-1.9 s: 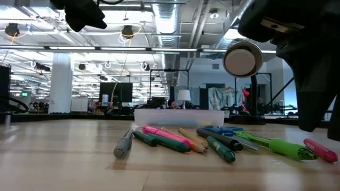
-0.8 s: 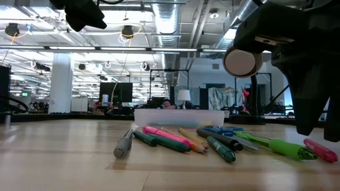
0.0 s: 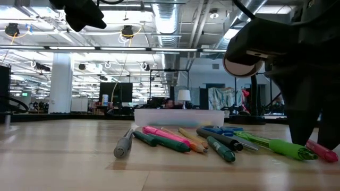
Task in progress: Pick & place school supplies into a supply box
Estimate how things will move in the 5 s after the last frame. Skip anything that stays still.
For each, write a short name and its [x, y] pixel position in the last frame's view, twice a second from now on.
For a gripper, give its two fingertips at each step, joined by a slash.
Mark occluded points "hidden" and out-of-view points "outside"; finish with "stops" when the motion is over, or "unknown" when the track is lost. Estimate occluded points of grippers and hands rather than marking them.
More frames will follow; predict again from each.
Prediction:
red marker: [321, 151] [325, 149] [334, 147] [337, 147] [339, 147] [339, 147] [339, 147] [339, 147] [338, 146] [338, 146] [338, 142]
robot's right gripper: [319, 160]/outside outside outside outside outside outside outside outside outside outside outside

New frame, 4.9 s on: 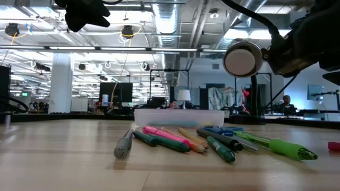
red marker: [338, 146] [337, 126] [290, 82] [229, 79] [194, 86] [193, 95] [197, 106] [196, 118] stops
robot's left gripper: [110, 24]/[110, 15] [111, 25]/[111, 16] [111, 24]/[111, 16] [107, 21]/[106, 11] [94, 6]/outside [90, 0]/outside [92, 1]/outside [93, 1]/outside [92, 3]/outside [94, 11]/outside [104, 41]/[104, 28]
robot's right gripper: outside outside [299, 78]/[299, 78] [221, 79]/[221, 79] [188, 85]/[188, 85] [185, 88]/[185, 88] [197, 103]/[197, 103] [195, 103]/[197, 103] [191, 84]/[193, 84] [213, 48]/[215, 49] [248, 36]/[250, 39]

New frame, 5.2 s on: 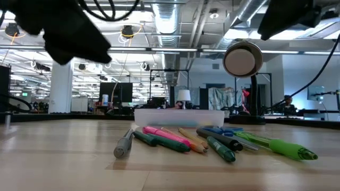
gray marker: [124, 144] [124, 144] [124, 144] [124, 144] [125, 144] [101, 146] [60, 143] [51, 141] stops
pink highlighter: [166, 136] [166, 136] [166, 136] [166, 136] [170, 136] [173, 136] stops
robot's left gripper: [111, 57]/[110, 46] [128, 92]/[127, 85] [142, 101]/[141, 98] [143, 112]/[141, 111] [140, 133]/[137, 134] [124, 140]/[116, 143] [92, 131]/[80, 134] [94, 100]/[84, 98] [60, 110]/[62, 103] [52, 139]/[60, 134] [64, 139]/[77, 130]
robot's right gripper: [260, 35]/[262, 39] [279, 24]/[280, 30] [280, 23]/[281, 28] [279, 26]/[280, 31] [278, 27]/[279, 32] [278, 27]/[279, 32] [278, 27]/[279, 32] [278, 27]/[279, 32] [275, 27]/[276, 31] [269, 29]/[271, 34] [269, 30]/[271, 34]

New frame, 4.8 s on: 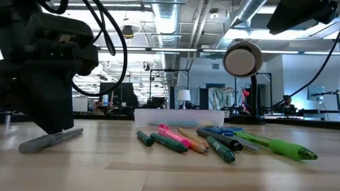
gray marker: [50, 141] [50, 141] [50, 141] [42, 138] [41, 135] [34, 134] stops
robot's left gripper: [63, 137]/[72, 130] [63, 140]/[81, 131] [57, 142]/[70, 137] [52, 144]/[59, 141] [42, 146]/[44, 145] [29, 138]/[22, 137] [25, 137]/[16, 137] [10, 138]/outside [4, 151]/outside [16, 145]/[6, 150] [20, 145]/[11, 149]
robot's right gripper: [270, 30]/[272, 34] [266, 32]/[268, 35] [266, 32]/[268, 35] [266, 32]/[268, 35] [266, 32]/[268, 36] [266, 32]/[268, 36] [262, 34]/[264, 38] [260, 35]/[262, 38] [259, 33]/[261, 37] [255, 36]/[257, 40] [254, 35]/[256, 39]

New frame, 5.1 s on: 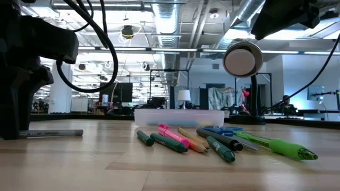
gray marker: [31, 134] [31, 134] [31, 134] [31, 134] [31, 133] [30, 133] [31, 133] [39, 121] [69, 111] [113, 103] [156, 94]
robot's left gripper: [20, 144]/[11, 148] [22, 142]/[15, 146] [26, 142]/[23, 144] [20, 143]/[9, 147] [18, 141]/[10, 146] [21, 142]/[17, 144] [21, 142]/[19, 143] [34, 129]/[33, 130] [94, 96]/[93, 96] [155, 85]/[155, 85] [176, 83]/[176, 83]
robot's right gripper: [253, 35]/[256, 39] [253, 34]/[255, 38] [253, 34]/[255, 38] [253, 34]/[255, 38] [253, 34]/[255, 38] [252, 34]/[255, 38] [252, 34]/[255, 38] [253, 34]/[255, 37] [252, 34]/[255, 37] [246, 26]/[249, 31] [236, 48]/[239, 53]

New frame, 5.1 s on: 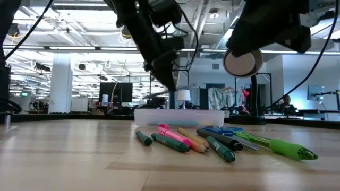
gray marker: [165, 92] [170, 112] [171, 118] stops
lime green pen: [276, 145] [276, 145] [276, 145] [276, 145] [276, 145] [275, 146] [272, 146] [285, 145] [313, 145] [334, 141] [328, 140]
robot's left gripper: [175, 89]/[175, 89] [176, 99]/[177, 100] [176, 87]/[179, 86] [171, 44]/[173, 40] [157, 39]/[159, 34] [146, 38]/[146, 32] [137, 34]/[137, 28] [134, 35]/[133, 29] [133, 37]/[133, 32] stops
robot's right gripper: [230, 48]/[234, 54] [226, 37]/[230, 44] [255, 63]/[260, 69] [258, 74]/[265, 80] [263, 103]/[274, 111] [250, 108]/[266, 118] [260, 136]/[275, 143] [281, 147]/[296, 151] [327, 160]/outside outside outside

